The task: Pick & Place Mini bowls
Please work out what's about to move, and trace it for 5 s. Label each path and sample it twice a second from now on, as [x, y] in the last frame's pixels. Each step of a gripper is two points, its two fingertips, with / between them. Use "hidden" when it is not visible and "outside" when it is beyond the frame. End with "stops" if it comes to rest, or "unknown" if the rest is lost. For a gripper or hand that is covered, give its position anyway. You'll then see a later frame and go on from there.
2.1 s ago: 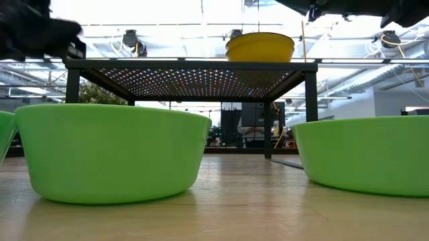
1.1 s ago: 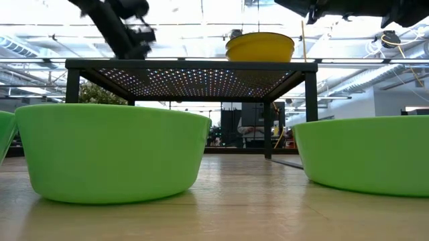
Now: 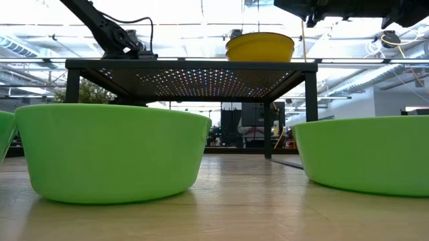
yellow bowl with floral interior: hidden hidden hidden hidden hidden [176, 28] [184, 18] [194, 16] [197, 7] [205, 10] [208, 12]
robot's left gripper: [134, 130]/[138, 130] [129, 136]/[138, 137] [133, 143]/[137, 143] [141, 129]/[141, 129] [151, 81]/[151, 81] [166, 33]/[166, 33] [174, 3]/[174, 3] outside outside outside outside
robot's right gripper: outside outside outside outside outside outside [237, 4]/[240, 6] [225, 5]/[234, 9] [225, 4]/[232, 7] [228, 4]/[229, 4] [227, 4]/[228, 4]

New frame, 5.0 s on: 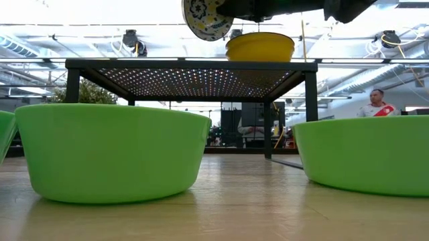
yellow bowl with floral interior: [208, 12] [214, 11] [233, 0] [255, 0] hidden [283, 0] stops
robot's left gripper: outside outside outside outside [110, 49]/[100, 33] stops
robot's right gripper: [227, 4]/[228, 4] [234, 3]/[234, 3] outside outside outside outside stops

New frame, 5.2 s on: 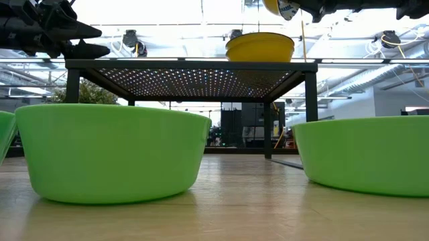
yellow bowl with floral interior: [282, 0] [255, 0] [254, 15] [258, 29] [260, 33] [259, 39] [259, 39] [259, 38] [259, 38] [259, 40] [259, 43]
robot's right gripper: outside outside [260, 24]/[260, 24] [264, 37]/[264, 37] [265, 36]/[265, 38] [265, 36]/[265, 39] [261, 35]/[261, 41] [263, 34]/[263, 40] [269, 23]/[267, 30] outside/[296, 14] [357, 48]/[345, 72]

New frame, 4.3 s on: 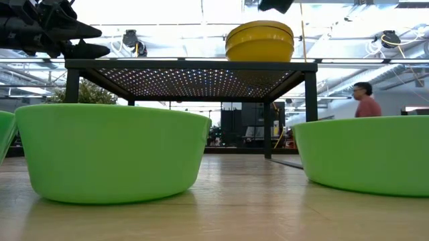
green plastic bowl: [389, 156] [389, 156] [389, 156] [390, 155] [394, 153] [406, 155] [428, 48] hidden hidden [238, 0] [243, 9]
robot's left gripper: [111, 51]/[102, 36] [111, 51]/[102, 36] [111, 51]/[102, 36] [111, 51]/[102, 36] [111, 51]/[102, 36] [111, 51]/[102, 36] [111, 51]/[102, 36] [111, 51]/[102, 35] [113, 21]/[104, 5] [123, 31]/[121, 20] [144, 33]/[147, 25]
robot's right gripper: outside/[275, 3] [330, 37]/[319, 56] [362, 33]/[352, 61] [401, 66]/[387, 86] [399, 119]/[390, 133] [407, 132]/[403, 140] [422, 64]/[422, 64] outside outside outside outside

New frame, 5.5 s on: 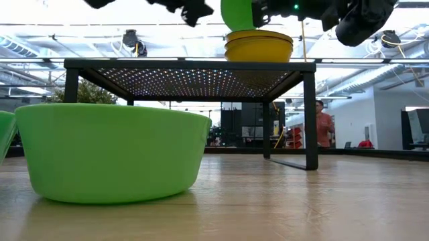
green plastic bowl: [244, 9] [241, 5] [232, 1] [213, 2] [187, 12] [160, 27] [147, 48] [147, 59] stops
robot's left gripper: [202, 2]/[211, 10] outside outside outside outside [147, 6]/[147, 6] [149, 60]/[149, 60] [147, 68]/[147, 67] [145, 68]/[145, 67] [138, 43]/[138, 41] [91, 13]/[85, 2]
robot's right gripper: outside outside outside outside [261, 1]/[269, 1] stops

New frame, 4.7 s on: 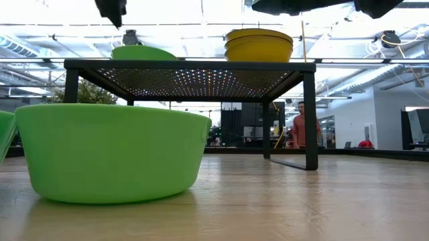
robot's left gripper: [120, 29]/[118, 25] [42, 20]/outside outside outside outside outside outside outside outside outside outside
robot's right gripper: [259, 3]/[268, 3] [260, 2]/[268, 1] [260, 3]/[268, 2] [260, 1]/outside outside outside stops

